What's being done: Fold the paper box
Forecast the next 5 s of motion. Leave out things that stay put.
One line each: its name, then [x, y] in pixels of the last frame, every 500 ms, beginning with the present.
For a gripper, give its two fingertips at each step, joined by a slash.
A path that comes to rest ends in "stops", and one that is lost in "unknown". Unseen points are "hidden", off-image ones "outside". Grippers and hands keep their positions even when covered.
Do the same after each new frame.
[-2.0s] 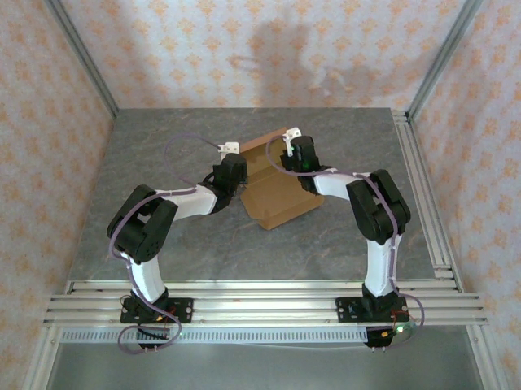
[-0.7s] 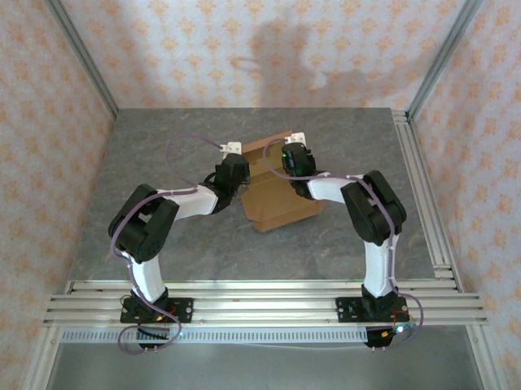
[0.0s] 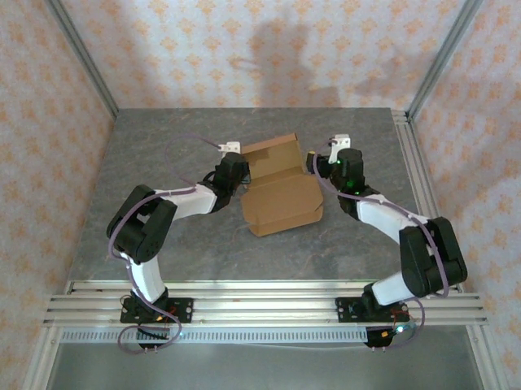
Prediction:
brown cardboard box: [279, 182] [278, 171] [274, 163] [274, 167] [270, 167] [270, 167] [298, 161] stops
robot's left gripper: [239, 163]/[239, 163] [232, 167]/[232, 167] [236, 181]/[236, 180] [226, 197]/[238, 174] [212, 168]/[233, 151] [225, 176]/[243, 162] [260, 195]/[280, 180] [238, 153]/[265, 152] [251, 149]/[262, 162] [252, 146]/[258, 154] [253, 153]/[256, 158]
robot's right gripper: [313, 153]/[334, 152] [324, 139]/[345, 141] [327, 137]/[349, 139] [327, 139]/[349, 141] [326, 144]/[346, 147] [337, 151]/[355, 158] [351, 148]/[368, 158] [371, 147]/[389, 159] [359, 155]/[377, 166] [353, 159]/[370, 168] [351, 159]/[368, 169]

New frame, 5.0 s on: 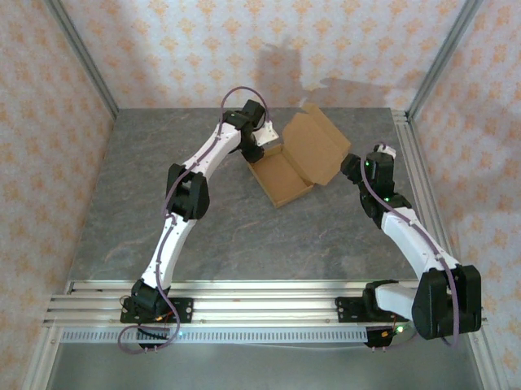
brown cardboard box: [299, 159] [296, 158] [282, 159] [276, 160] [276, 161] [275, 163] [275, 163] [274, 163] [274, 163] [274, 163] [273, 171]
robot's left gripper: [253, 153]/[256, 158] [253, 158]/[253, 158] [239, 174]/[239, 174] [240, 186]/[244, 187] [241, 187]/[245, 188] [242, 190]/[243, 190] [234, 191]/[244, 194] [227, 170]/[253, 175] [208, 171]/[235, 174] stops
robot's right gripper: [351, 159]/[368, 169] [350, 159]/[367, 169] [335, 162]/[353, 169] [313, 167]/[331, 172] [310, 169]/[328, 174] [311, 169]/[328, 174] [318, 161]/[337, 165] [313, 146]/[333, 145] [309, 130]/[323, 124] [307, 136]/[311, 134] [308, 143]/[308, 143]

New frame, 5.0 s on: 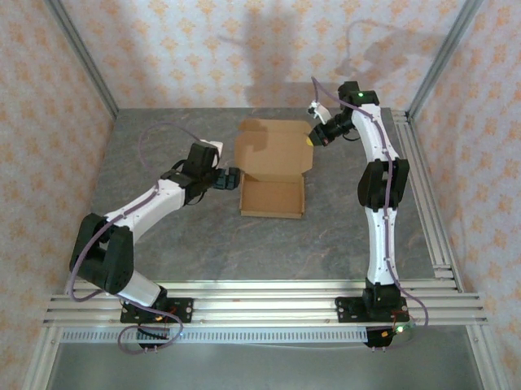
brown cardboard box: [273, 171] [275, 177] [277, 175] [278, 174] [279, 172] [280, 168] [281, 160] [282, 155] [283, 158] [285, 160] [286, 168]
robot's left gripper: [206, 170]/[234, 174] [212, 144]/[231, 147] [228, 146]/[238, 151] [232, 151]/[237, 154] [236, 154]/[236, 155] [235, 148]/[235, 148] [245, 138]/[246, 138] [250, 132]/[250, 132] [252, 136]/[253, 136] [255, 146]/[255, 146] [256, 152]/[256, 152]
robot's right gripper: [308, 143]/[308, 143] [303, 144]/[303, 144] [304, 142]/[305, 141] [305, 141]/[305, 141] [306, 138]/[306, 138] [305, 141]/[306, 140] [313, 135]/[313, 135] [314, 138]/[314, 138] [313, 142]/[313, 142] [314, 148]/[314, 148] [316, 153]/[316, 153]

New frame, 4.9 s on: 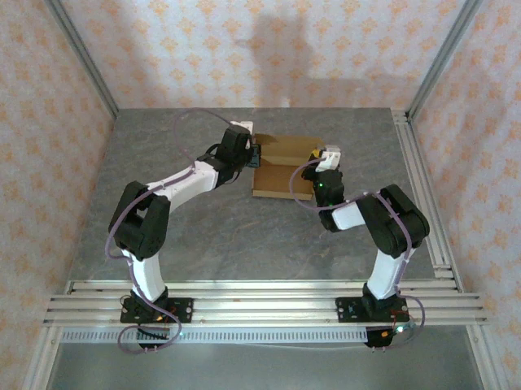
brown cardboard box: [285, 167] [289, 169] [289, 173] [288, 178] [287, 183] [287, 189] [287, 197] [287, 201] stops
robot's left gripper: [256, 150]/[256, 150] [257, 158]/[258, 158] [257, 164]/[257, 164] [256, 164]/[256, 164] [256, 168]/[256, 168] [256, 177]/[256, 177] [254, 181]/[256, 181] [243, 190]/[260, 194] [221, 178]/[250, 182] [242, 190]/[263, 190] [253, 195]/[264, 195]
robot's right gripper: [316, 151]/[316, 151] [317, 157]/[318, 157] [312, 161]/[320, 161] [309, 167]/[333, 166] [318, 154]/[343, 153] [309, 139]/[332, 142] [302, 164]/[325, 166] [298, 176]/[320, 178] [295, 186]/[318, 185] [299, 190]/[322, 188] [315, 189]/[335, 195]

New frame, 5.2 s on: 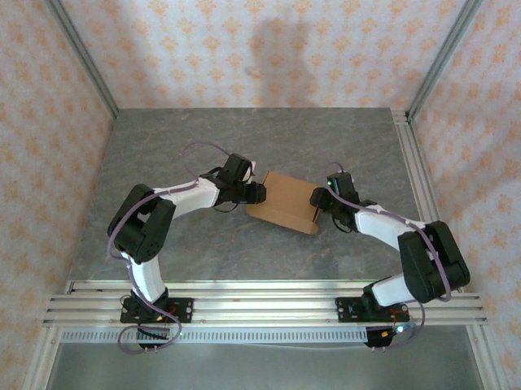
brown cardboard box: [287, 202] [283, 197] [279, 191] [277, 188] [277, 188] [276, 189] [278, 187] [280, 183] [281, 178] [282, 173] [293, 158]
robot's left gripper: [255, 195]/[263, 195] [253, 194]/[262, 194] [248, 192]/[257, 191] [247, 190]/[256, 189] [248, 189]/[253, 189] [248, 190]/[250, 189] [250, 186]/[250, 185] [251, 185]/[251, 185] [250, 184]/[253, 182] [233, 186]/[249, 181] [221, 160]/[247, 162]
robot's right gripper: [317, 196]/[331, 202] [311, 191]/[315, 193] [303, 180]/[306, 183] [302, 178]/[303, 178] [299, 177]/[305, 181] [297, 176]/[306, 182] [294, 176]/[311, 185] [297, 184]/[312, 194] [294, 180]/[301, 185] [294, 173]/[300, 178] [318, 157]/[322, 164]

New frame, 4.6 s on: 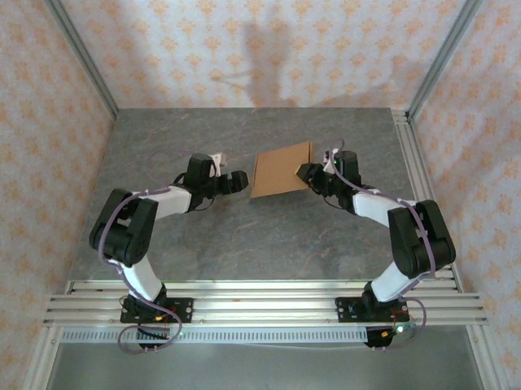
brown cardboard box: [282, 171] [296, 155] [306, 143] [305, 141] [303, 145] [296, 153] [285, 160] stops
robot's left gripper: [229, 183]/[247, 179] [221, 156]/[246, 156] [248, 158]/[257, 138] [272, 150]/[273, 130] [277, 145]/[277, 134] [270, 157]/[271, 146] [258, 162]/[260, 151] [258, 164]/[260, 153] [258, 164]/[260, 153] [257, 163]/[259, 152] [249, 165]/[253, 148]
robot's right gripper: [297, 172]/[303, 177] [322, 154]/[325, 162] [323, 148]/[324, 156] [322, 148]/[322, 156] [322, 147]/[322, 157] [327, 151]/[340, 164] [306, 175]/[331, 156] [305, 191]/[315, 163] [308, 184]/[314, 165] [308, 179]/[313, 167] [308, 179]/[313, 169]

